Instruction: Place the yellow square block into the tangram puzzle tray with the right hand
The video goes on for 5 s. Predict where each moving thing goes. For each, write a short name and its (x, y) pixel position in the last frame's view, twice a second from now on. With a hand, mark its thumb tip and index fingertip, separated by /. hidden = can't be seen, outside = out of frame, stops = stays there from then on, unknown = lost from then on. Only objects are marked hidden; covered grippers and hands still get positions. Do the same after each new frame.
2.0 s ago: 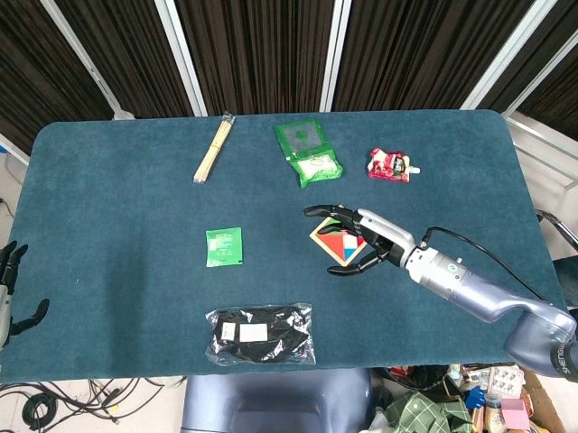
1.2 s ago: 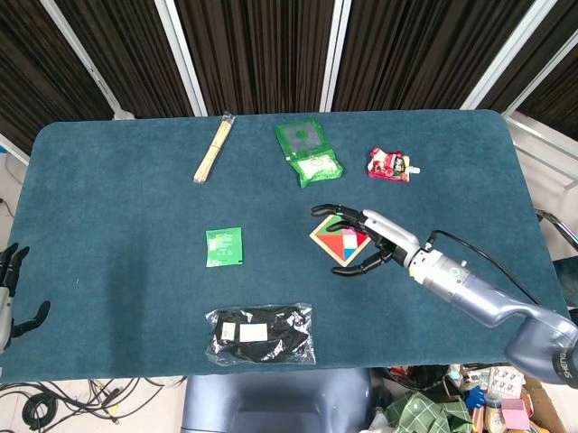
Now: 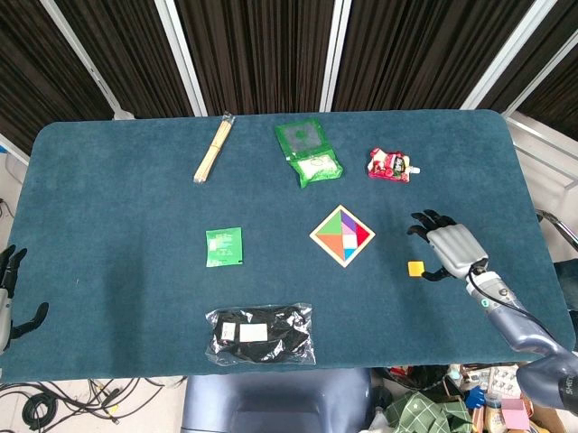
yellow square block: (416, 269) (416, 269) (416, 269) (416, 269) (416, 269) (415, 269) (409, 255) (376, 244) (359, 239) (352, 239) (350, 241)
right robot hand: (423, 274)/(408, 233) (428, 285)/(420, 254) (423, 280)/(417, 254) (420, 278)/(415, 257) (418, 279)/(415, 259) (417, 279)/(413, 260) (411, 264)/(407, 246) (378, 253)/(375, 234) (360, 249)/(358, 229) (354, 249)/(351, 230) (352, 250)/(350, 231)

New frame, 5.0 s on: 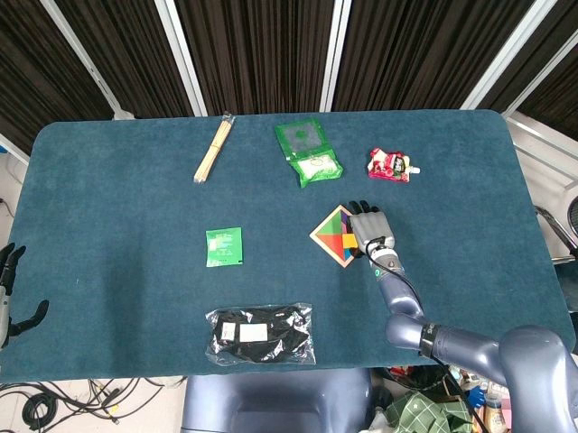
right robot hand: (352, 250)/(350, 231) (352, 250)/(350, 232) (353, 249)/(351, 230) (353, 249)/(351, 230) (352, 250)/(350, 231) (351, 250)/(350, 231) (351, 247)/(350, 230) (351, 249)/(349, 231) (349, 248)/(346, 229) (380, 249)/(375, 203) (467, 294)/(469, 242)

